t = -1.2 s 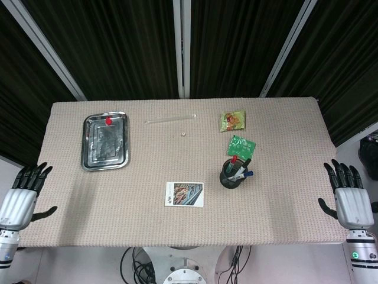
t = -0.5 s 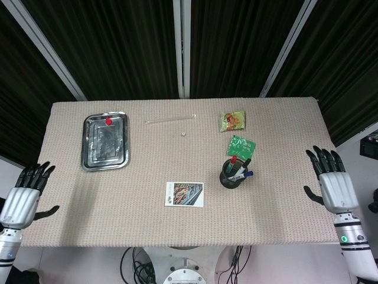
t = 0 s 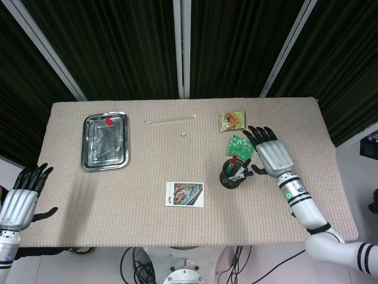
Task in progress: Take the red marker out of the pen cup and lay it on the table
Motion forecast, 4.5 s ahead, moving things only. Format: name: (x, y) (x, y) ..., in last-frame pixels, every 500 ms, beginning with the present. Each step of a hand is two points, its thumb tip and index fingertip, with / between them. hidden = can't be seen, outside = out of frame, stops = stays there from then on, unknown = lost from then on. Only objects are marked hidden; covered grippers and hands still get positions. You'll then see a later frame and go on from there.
red-capped marker with teal barrel: (232, 164) (232, 164) (232, 164) (231, 164) (231, 163) (233, 159) (246, 149) (270, 148) (279, 163) (265, 176)
right robot hand: (252, 166)/(243, 131) (233, 159)/(227, 146) (234, 158)/(231, 152) (234, 158)/(232, 154) (234, 158)/(231, 155) (238, 156)/(235, 151) (252, 149)/(250, 143) (276, 149)/(275, 143) (281, 164)/(281, 159) (278, 175)/(273, 152)

